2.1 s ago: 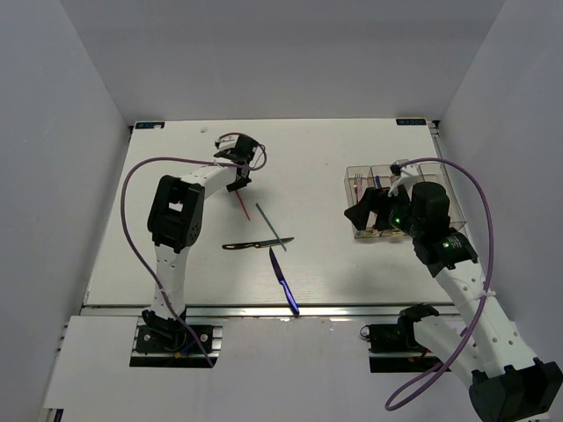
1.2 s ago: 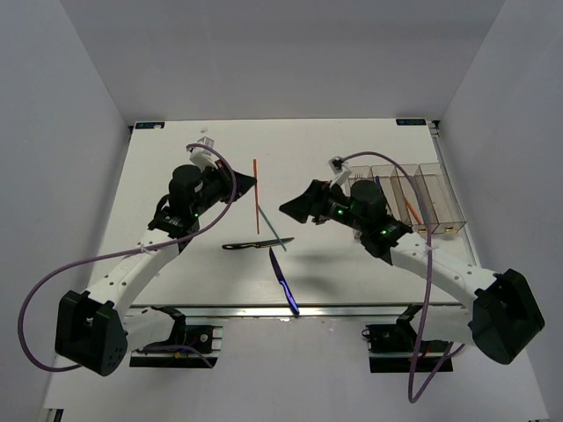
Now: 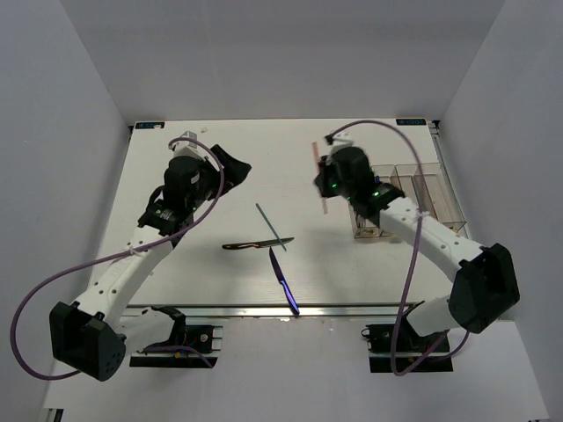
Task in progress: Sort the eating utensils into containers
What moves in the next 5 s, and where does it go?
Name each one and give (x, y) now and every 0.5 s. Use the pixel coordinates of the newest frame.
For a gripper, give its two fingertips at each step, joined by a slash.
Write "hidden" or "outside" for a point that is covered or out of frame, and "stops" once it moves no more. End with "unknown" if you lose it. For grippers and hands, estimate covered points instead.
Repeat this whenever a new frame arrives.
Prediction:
orange chopstick: (320, 178) (408, 193) (410, 201) hidden hidden hidden hidden hidden (410, 201) hidden (410, 201)
teal chopstick: (271, 227) (271, 227) (271, 227) (271, 227) (271, 227) (274, 226) (281, 225) (318, 220) (327, 219) (384, 177) (417, 195)
robot's left gripper: (228, 179)/(249, 167) (205, 205)/(232, 197) (204, 215)/(232, 210) (221, 203)/(248, 194) (253, 223)/(273, 215) (266, 222)/(268, 221) (280, 218)/(280, 218) (320, 211)/(320, 211) (325, 212)/(325, 212) (284, 209)/(307, 204) (225, 225)/(254, 227)
robot's right gripper: (316, 181)/(317, 181) (420, 193)/(421, 193) (410, 201)/(435, 196) (383, 172)/(413, 169) (358, 187)/(387, 185) (352, 190)/(380, 186) (340, 188)/(364, 187) (327, 184)/(346, 189) (317, 194)/(318, 194) (389, 167)/(391, 167) (419, 172)/(421, 172)

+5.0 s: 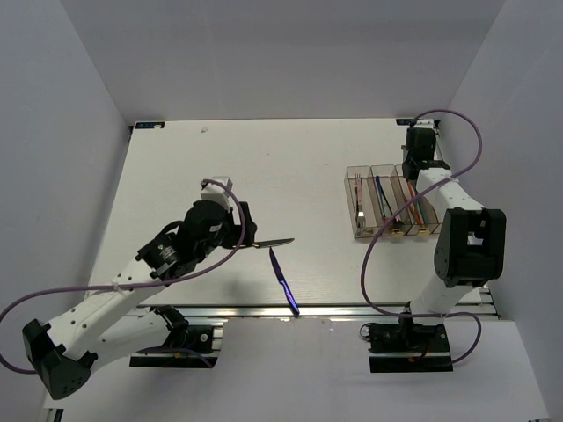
blue knife: (284, 281) (284, 281) (284, 281) (284, 281) (284, 281) (284, 281) (284, 281) (273, 286) (273, 284) (281, 281) (296, 281)
robot's left gripper: (227, 224)/(255, 226) (220, 224)/(249, 227) (221, 225)/(250, 228) (217, 225)/(247, 227) (174, 221)/(205, 212) stops
robot's right gripper: (420, 171)/(421, 171) (419, 171)/(420, 171) (416, 170)/(420, 170) (400, 160)/(426, 160) (301, 217)/(327, 209) (273, 289)/(298, 276) (280, 295)/(295, 287) (275, 296)/(278, 294) (278, 294)/(282, 292) (283, 293)/(288, 291) (289, 294)/(293, 292)

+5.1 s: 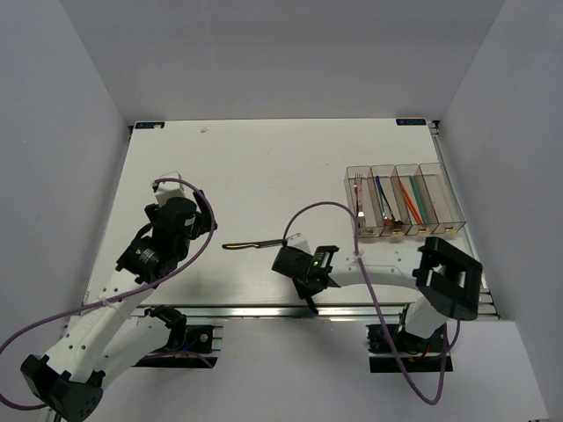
blue knife: (301, 281) (353, 228) (413, 183) hidden hidden (436, 197) (436, 199) hidden (436, 199) stops
robot's left gripper: (177, 220)/(208, 212) (177, 220)/(208, 211) (180, 218)/(210, 210) (184, 219)/(214, 212) (185, 219)/(216, 212) (185, 219)/(216, 212) (209, 227)/(238, 228) (240, 225)/(262, 239) (240, 236)/(256, 252) (245, 241)/(251, 247) (255, 244)/(257, 246)
robot's right gripper: (303, 291)/(307, 290) (361, 232)/(364, 232) (422, 190)/(426, 189) (445, 181)/(449, 180) (446, 190)/(450, 189) (436, 191)/(454, 188) (392, 143)/(424, 144) (369, 198)/(396, 197) (359, 204)/(385, 198) (361, 203)/(388, 196) (365, 201)/(393, 195)

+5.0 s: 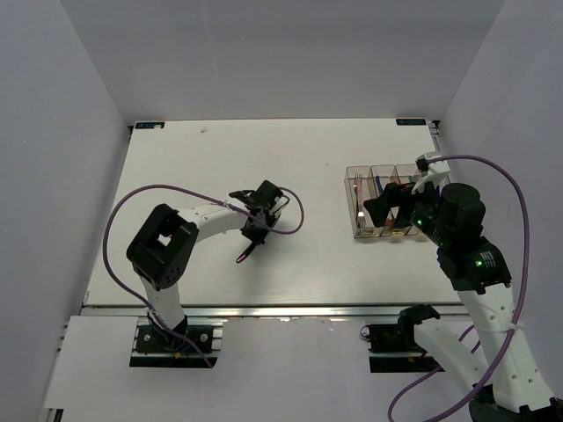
black knife: (260, 236) (267, 233) (272, 236) (276, 237) (286, 237) (298, 238) (307, 238) (344, 217) (410, 179) hidden hidden
robot's left gripper: (255, 244)/(258, 245) (263, 240)/(263, 240) (270, 245)/(270, 245) (273, 250)/(273, 250) (282, 244)/(282, 244) (298, 244)/(298, 244) (308, 245)/(308, 245) (283, 232)/(310, 236) (230, 231)/(260, 237) (235, 241)/(263, 251) (236, 240)/(263, 251)
robot's right gripper: (365, 201)/(393, 195) (362, 202)/(389, 198) (352, 203)/(376, 203) (349, 208)/(370, 210) (334, 213)/(349, 218) (308, 224)/(322, 226) (306, 219)/(309, 219) (322, 194)/(322, 194) (405, 160)/(405, 160) (438, 152)/(438, 152) (445, 161)/(445, 161)

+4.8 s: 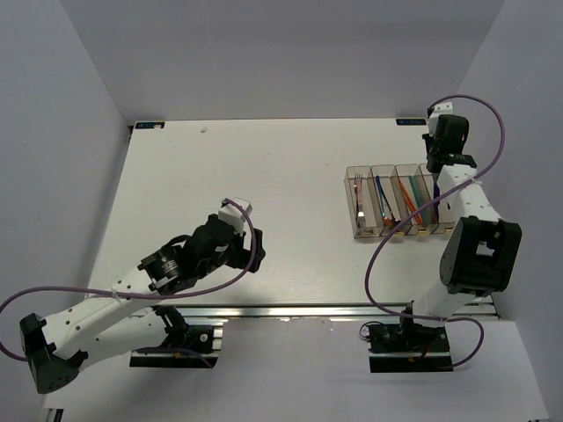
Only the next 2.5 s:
robot's left gripper: (237, 241)/(264, 252) (236, 239)/(263, 250) (235, 239)/(263, 250) (232, 238)/(260, 247) (173, 208)/(207, 199) (141, 205)/(173, 188)
robot's right gripper: (446, 155)/(446, 155) (442, 172)/(442, 172) (437, 176)/(445, 175) (438, 142)/(469, 144) (426, 161)/(461, 166) (397, 213)/(427, 215)

